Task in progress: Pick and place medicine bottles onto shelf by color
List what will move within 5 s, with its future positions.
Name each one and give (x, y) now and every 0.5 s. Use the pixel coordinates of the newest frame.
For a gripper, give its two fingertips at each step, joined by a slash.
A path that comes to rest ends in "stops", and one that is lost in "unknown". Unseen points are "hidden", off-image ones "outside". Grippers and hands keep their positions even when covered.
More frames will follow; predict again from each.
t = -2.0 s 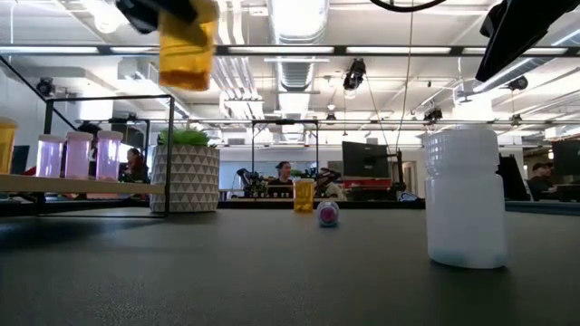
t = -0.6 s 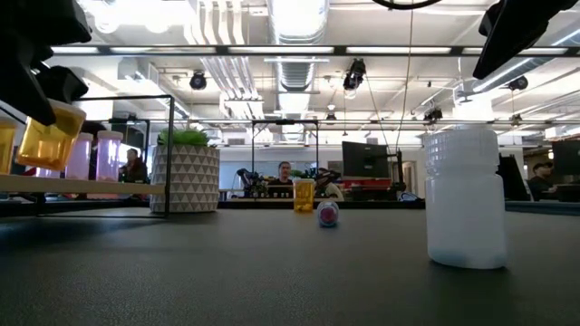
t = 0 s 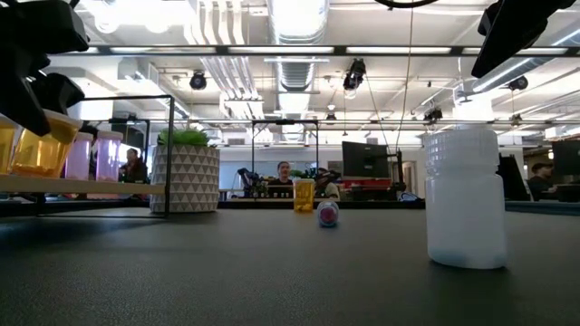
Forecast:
amber pill bottle: (45, 143) (42, 143) (37, 143) (34, 144) (31, 144) stops
left gripper: (45, 135)/(66, 141) (40, 135)/(62, 142) (23, 143)/(56, 149) (19, 131)/(53, 139) (14, 119)/(51, 129) (74, 74)/(90, 81) (135, 47)/(130, 45) outside outside outside outside
right gripper: (478, 78)/(472, 74) (478, 78)/(472, 74) (478, 78)/(472, 74) (476, 77)/(471, 73) (475, 75)/(469, 72) (475, 75)/(469, 72) (475, 75)/(469, 72) (467, 70)/(462, 66) outside outside outside

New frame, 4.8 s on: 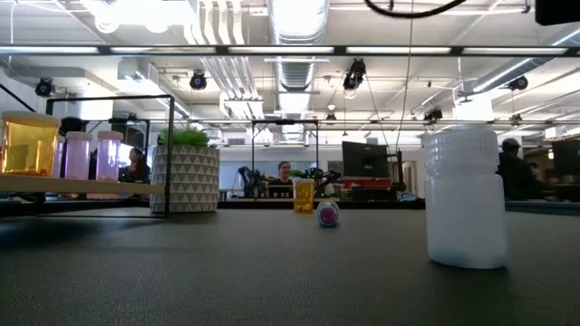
white plastic bottle: hidden hidden hidden hidden hidden hidden hidden (484, 164) (421, 185) (412, 197) (410, 197)
right gripper: outside outside outside outside outside outside outside (473, 154)/(491, 157) (411, 181)/(429, 182) (390, 173)/(413, 177) (408, 121)/(430, 132)

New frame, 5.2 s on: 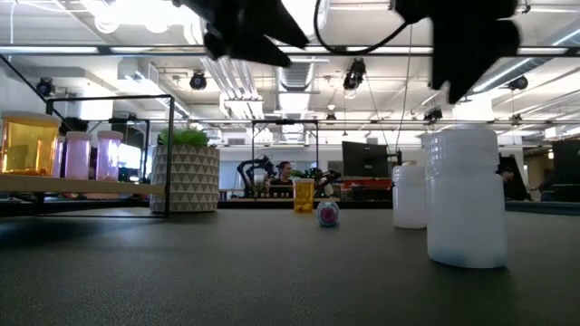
white plastic bottle: (410, 197) (410, 197) (410, 197) (408, 185) (404, 166) (372, 105) (148, 52) (13, 20) hidden hidden hidden
left gripper: (307, 45)/(290, 65) (390, 103)/(359, 117) (427, 156)/(392, 160) (427, 165)/(393, 167) (422, 149)/(390, 153) (388, 89)/(362, 100) (148, 33)/(159, 40) (5, 0)/(38, 4) outside outside outside
right gripper: (435, 89)/(452, 103) (527, 105)/(540, 107) (572, 134)/(578, 133) (578, 151)/(578, 151) (578, 153)/(578, 153) (578, 147)/(578, 147) (568, 125)/(574, 124) (558, 107)/(567, 106) (548, 91)/(557, 92) (537, 67)/(547, 68) (524, 37)/(534, 38)

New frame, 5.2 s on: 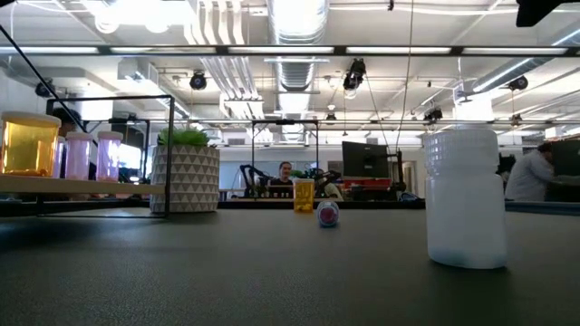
white bottle with blue pills: (465, 198) (465, 198) (465, 198) (465, 198) (465, 198) (465, 198) (465, 198) (465, 198) (461, 198) (451, 198) (432, 189)
right gripper: (518, 25)/(528, 26) (512, 15)/(523, 16) (511, 14)/(522, 15) (511, 14)/(522, 15) (510, 14)/(521, 14) outside outside outside (466, 81)/(457, 76) (461, 147)/(444, 143) (438, 174)/(424, 173)

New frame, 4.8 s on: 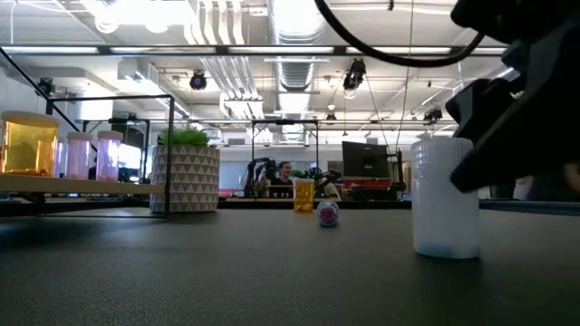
white bottle with blue pills: (445, 198) (412, 176) (338, 163) (327, 181) (317, 197) (316, 198) (321, 204) (326, 209) (320, 211) (311, 213) (303, 215)
left gripper: outside outside outside (266, 0)/(261, 2) (268, 0)/(263, 7) (259, 18)/(254, 26) (297, 90)/(283, 96) (334, 161)/(311, 165) (305, 129)/(286, 132) (260, 70)/(246, 73) (214, 11)/(207, 14)
right gripper: (458, 187)/(437, 183) (408, 154)/(405, 157) (325, 144)/(336, 151) (313, 166)/(328, 169) (301, 182)/(318, 184) (314, 149)/(331, 158) (373, 151)/(380, 154) (431, 152)/(430, 149) (407, 151)/(415, 160) (362, 149)/(384, 176) (318, 148)/(353, 192)

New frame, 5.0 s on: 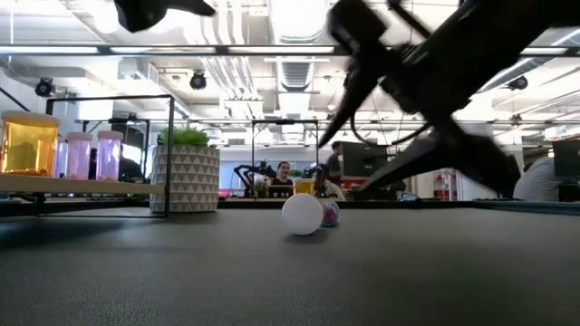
white bottle with blue pills: (303, 215) (302, 213) (302, 206) (298, 175) (296, 69) (301, 13) (303, 3) (305, 1) (300, 0) stops
left gripper: (214, 11)/(207, 14) outside outside outside (226, 12)/(223, 17) outside outside outside outside outside outside
right gripper: (318, 148)/(353, 192) (289, 186)/(332, 222) (283, 199)/(324, 219) (276, 184)/(317, 189) (290, 79)/(318, 84) (295, 21)/(319, 29) (300, 11)/(321, 18) (301, 5)/(321, 11) outside outside outside

